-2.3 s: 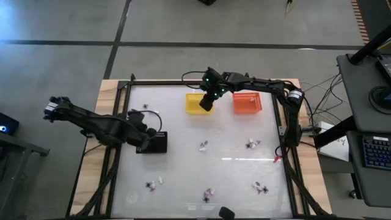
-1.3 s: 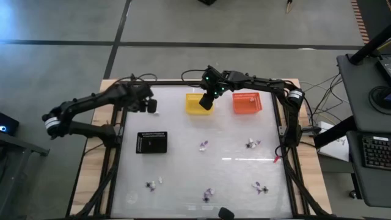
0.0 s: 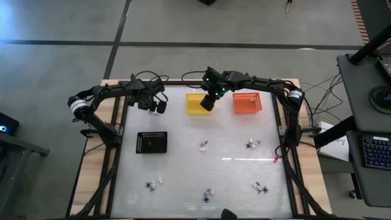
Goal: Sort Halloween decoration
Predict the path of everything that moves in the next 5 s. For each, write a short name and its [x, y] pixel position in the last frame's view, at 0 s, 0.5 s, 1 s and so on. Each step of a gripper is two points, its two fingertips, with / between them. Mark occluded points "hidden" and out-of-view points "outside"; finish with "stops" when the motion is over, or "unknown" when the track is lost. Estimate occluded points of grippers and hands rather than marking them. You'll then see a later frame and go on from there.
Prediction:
robot's left gripper: [148, 110]/[151, 110] [149, 110]/[152, 110] [149, 109]/[152, 110] [149, 112]/[152, 113] [150, 112]/[150, 112] [150, 114]/[150, 114] [152, 131]/[152, 131] [149, 140]/[149, 140] [150, 141]/[150, 143] [150, 142]/[150, 144] [149, 144]/[150, 147]
robot's right gripper: [206, 101]/[207, 98] [206, 101]/[208, 99] [207, 102]/[208, 99] [207, 102]/[209, 100] [207, 102]/[209, 100] [207, 102]/[209, 100] [208, 103]/[210, 101] [214, 109]/[216, 107] [217, 120]/[219, 118] [215, 134]/[217, 132] [216, 152]/[218, 150]

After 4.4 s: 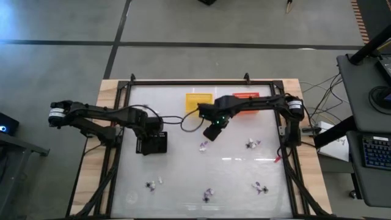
robot's left gripper: [150, 142]/[150, 144] [150, 143]/[150, 146] [149, 149]/[150, 152] [151, 150]/[151, 153] [151, 150]/[151, 153] [151, 150]/[151, 153] [151, 150]/[151, 153] [152, 148]/[152, 150] stops
robot's right gripper: [216, 131]/[218, 129] [215, 148]/[217, 146] [229, 169]/[232, 166] [246, 184]/[248, 181] [254, 185]/[255, 182] [256, 187]/[258, 184] [257, 188]/[257, 187] [247, 180]/[248, 180] [239, 151]/[240, 150] [239, 116]/[239, 116] [248, 99]/[248, 99]

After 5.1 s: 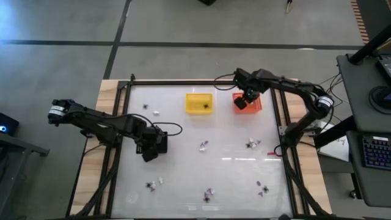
robot's left gripper: [151, 145]/[152, 148] [152, 141]/[153, 143] [152, 141]/[153, 143] [152, 141]/[153, 143] [152, 141]/[153, 143] [166, 148]/[167, 150] [173, 160]/[173, 162] [186, 171]/[185, 176] [196, 183]/[193, 188] [203, 192]/[200, 197] [208, 198]/[204, 203]
robot's right gripper: [249, 99]/[249, 99] [247, 101]/[247, 100] [248, 99]/[249, 99] [246, 98]/[248, 96] [253, 102]/[256, 99] [248, 101]/[252, 99] [246, 111]/[250, 110] [243, 124]/[248, 122] [243, 118]/[248, 116] stops

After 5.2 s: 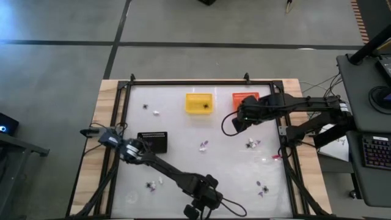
robot's left gripper: [208, 200]/[204, 205] [207, 193]/[205, 197] [208, 195]/[208, 195] [202, 185]/[202, 185] [194, 167]/[194, 167] [193, 136]/[193, 136] [192, 106]/[192, 106] [195, 101]/[195, 101] [197, 100]/[198, 100] [196, 99]/[196, 101] [176, 109]/[176, 111]
robot's right gripper: [243, 120]/[248, 118] [243, 121]/[248, 119] [243, 121]/[248, 118] [243, 121]/[248, 119] [250, 120]/[255, 118] [252, 117]/[256, 114] [251, 112]/[256, 109] [252, 107]/[257, 104] [253, 105]/[257, 102] stops

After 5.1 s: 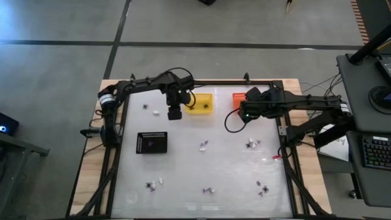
white ghost decoration: [156, 113] [156, 113] hidden hidden hidden hidden hidden hidden [197, 73] [203, 69] [205, 71]
robot's left gripper: [175, 110]/[175, 112] [166, 113]/[166, 116] [158, 113]/[158, 115] [155, 110]/[156, 112] [156, 113]/[156, 115] [155, 113]/[155, 113] [170, 100]/[170, 100] [185, 80]/[185, 80] [195, 75]/[195, 75] [203, 68]/[203, 68] [206, 72]/[206, 72]
robot's right gripper: [251, 103]/[255, 100] [252, 106]/[256, 103] [250, 106]/[254, 103] [248, 106]/[252, 103] [248, 106]/[252, 103] [248, 106]/[252, 103] [248, 106]/[252, 103] [248, 104]/[253, 102] [249, 100]/[254, 98] [250, 98]/[255, 97] [221, 91]/[224, 90]

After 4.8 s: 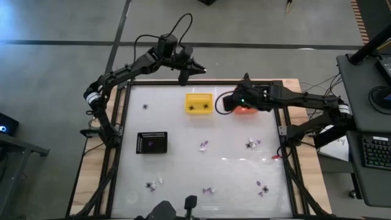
robot's left gripper: [205, 71]/[205, 71] [207, 73]/[207, 73] [206, 76]/[206, 76] [206, 76]/[206, 76] [206, 77]/[206, 77] [206, 77]/[206, 77] [206, 77]/[205, 77] [207, 75]/[204, 78] [199, 70]/[197, 73] [193, 81]/[191, 83] [183, 91]/[183, 94]
robot's right gripper: [230, 96]/[234, 95] [211, 88]/[214, 86] [208, 84]/[211, 81] [206, 82]/[210, 80] [203, 80]/[205, 78] [203, 78]/[205, 77] [204, 78]/[204, 78] [205, 79]/[205, 78] [226, 84]/[226, 83] [246, 94]/[246, 94] [252, 100]/[252, 100]

